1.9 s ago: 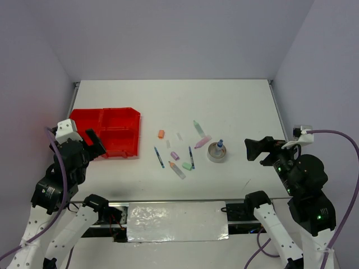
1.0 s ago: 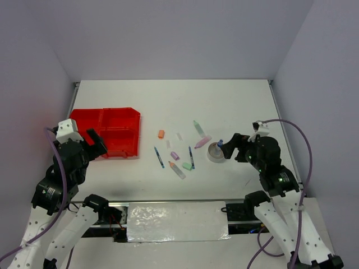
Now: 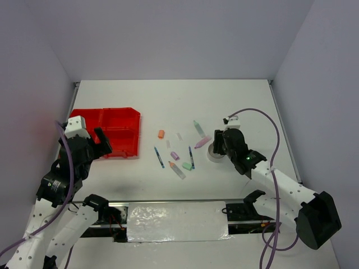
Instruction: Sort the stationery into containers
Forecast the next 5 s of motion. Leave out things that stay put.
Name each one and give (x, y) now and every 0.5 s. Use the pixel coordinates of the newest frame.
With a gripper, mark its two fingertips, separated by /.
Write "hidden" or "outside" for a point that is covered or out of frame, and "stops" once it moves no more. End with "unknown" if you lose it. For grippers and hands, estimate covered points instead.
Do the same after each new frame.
small clear bottle with blue cap: hidden (219, 147) (217, 142) (206, 132) (194, 140) hidden (146, 112) (90, 106) (85, 112) (86, 116) (88, 119)
robot's left gripper: (86, 143)/(107, 138) (88, 142)/(109, 137) (96, 139)/(117, 137) (159, 123)/(172, 137) (188, 129)/(196, 150) (195, 138)/(198, 146) (153, 105)/(160, 108) (77, 107)/(80, 101) (80, 114)/(82, 107) (82, 120)/(84, 113) (79, 123)/(84, 107)
robot's right gripper: (214, 143)/(224, 142) (218, 142)/(222, 142) (220, 132)/(225, 132) (206, 123)/(210, 122) (196, 135)/(199, 134) (195, 133)/(200, 130) (224, 118)/(240, 120) (214, 135)/(229, 135) (215, 139)/(228, 136) stops

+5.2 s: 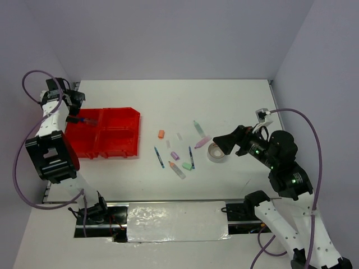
large grey tape roll: (217, 152) (217, 152) (217, 152) (217, 153) (215, 150) (208, 141) (206, 144) (207, 144) (206, 143) (199, 138) (153, 113)
robot's left gripper: (78, 118)/(83, 100) (85, 93)/(101, 79) (88, 139)/(108, 133) (88, 142)/(108, 136) (89, 141)/(110, 136) (137, 133)/(157, 134) (176, 132)/(195, 136) (186, 136)/(201, 139) (199, 141)/(199, 141) (192, 138)/(192, 138) (127, 105)/(127, 105)
robot's right gripper: (214, 137)/(228, 136) (224, 139)/(237, 143) (225, 146)/(234, 148) (224, 155)/(228, 156) (227, 150)/(228, 151) (217, 141)/(218, 141) (219, 145)/(220, 145) (219, 144)/(221, 144) (217, 144)/(219, 144) (212, 139)/(231, 141) (225, 138)/(244, 142)

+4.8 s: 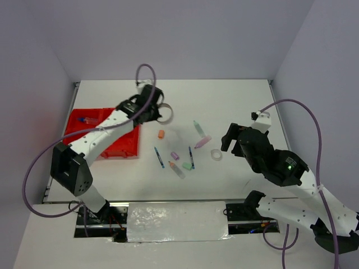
large grey tape roll: (164, 113) (131, 113) (119, 116) (116, 120) (116, 121) (116, 122) (116, 122) hidden (116, 122) stops
small clear tape roll: (217, 154) (217, 154) (217, 154) (217, 154) (217, 154) (217, 154) (217, 154) (212, 152) (207, 147) (205, 144) hidden
robot's left gripper: (154, 115)/(154, 115) (113, 109)/(113, 109) (109, 120)/(109, 120) (100, 124)/(110, 118) (102, 111)/(119, 103) (109, 128)/(127, 126) (111, 128)/(129, 126) (132, 133)/(150, 134) (177, 132)/(196, 135) (190, 137)/(204, 140) (200, 140)/(205, 141)
robot's right gripper: (223, 138)/(243, 142) (224, 141)/(244, 143) (223, 141)/(243, 143) (221, 141)/(241, 143) (220, 147)/(238, 150) (217, 153)/(228, 155) (219, 156)/(225, 157) (218, 155)/(219, 155) (207, 142)/(208, 142) (209, 144)/(211, 144) (209, 144)/(211, 144)

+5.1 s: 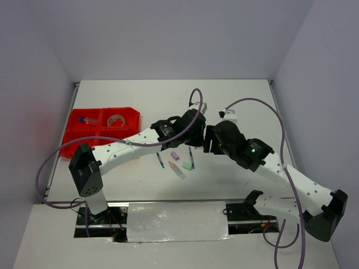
small clear tape roll: hidden (153, 114) (111, 111) (114, 118) (116, 120) stops
robot's left gripper: (198, 139)/(202, 140) (146, 114)/(149, 113) (104, 115)/(107, 113) (107, 119)/(110, 117) (105, 120)/(115, 111) (93, 112)/(108, 101) (80, 140)/(99, 130) (82, 146)/(100, 136) (84, 143)/(102, 134) (86, 143)/(104, 134) (87, 143)/(106, 135)
robot's right gripper: (203, 144)/(217, 144) (209, 139)/(226, 141) (209, 140)/(227, 141) (208, 140)/(226, 141) (208, 141)/(226, 141) (206, 142)/(224, 142) (201, 149)/(217, 147) (191, 159)/(207, 153) (181, 166)/(190, 161) (175, 171)/(183, 165) (174, 172)/(178, 169)

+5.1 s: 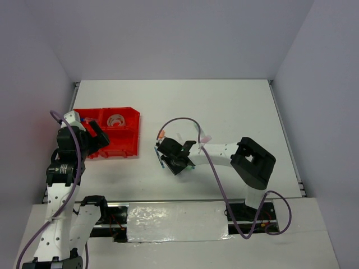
orange-tipped highlighter: hidden hidden (206, 159) (205, 161) (203, 163) (203, 164) (199, 164) (190, 163) (180, 163) (178, 168) (175, 166)
orange highlighter cap: (161, 134) (161, 134) (161, 134) (161, 134) (161, 134) (161, 134) (163, 125) (168, 118) (172, 128) (171, 141) (174, 147)
robot's left gripper: (87, 143)/(106, 135) (101, 135)/(120, 129) (145, 114)/(162, 113) (152, 127)/(167, 128) (153, 134)/(164, 135) (155, 134)/(163, 135) (158, 133)/(163, 134) (166, 105)/(171, 105) (175, 128)/(176, 130) (172, 136)/(171, 140) (177, 143)/(175, 148)
robot's right gripper: (174, 172)/(177, 169) (175, 168)/(179, 165) (201, 158)/(206, 157) (204, 163)/(209, 161) (202, 164)/(206, 162) (201, 165)/(205, 163) (199, 166)/(203, 164) (188, 163)/(191, 161) (177, 166)/(178, 162) (177, 170)/(176, 166) (173, 169)/(173, 164)

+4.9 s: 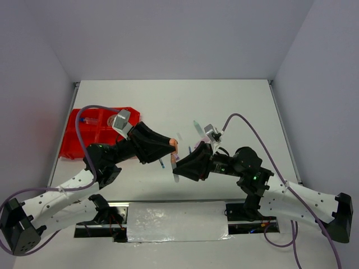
orange-tipped highlighter: (174, 167) (176, 166) (176, 165) (176, 164) (175, 161) (175, 156) stops
robot's left gripper: (176, 142)/(174, 146) (177, 142)/(176, 147) (177, 143)/(176, 148) (176, 143)/(175, 148) (176, 143)/(175, 148) (176, 143)/(175, 152) (179, 147)/(179, 152) (179, 147)/(179, 153) (181, 148)/(181, 154) (180, 141)/(182, 154) (176, 131)/(180, 149)
robot's right gripper: (173, 169)/(173, 165) (174, 169)/(174, 165) (174, 169)/(175, 165) (175, 167)/(175, 163) (173, 163)/(173, 159) (173, 158)/(173, 153) (170, 158)/(171, 153) (170, 162)/(171, 153) (166, 164)/(167, 155) (165, 162)/(166, 157) (166, 163)/(166, 158)

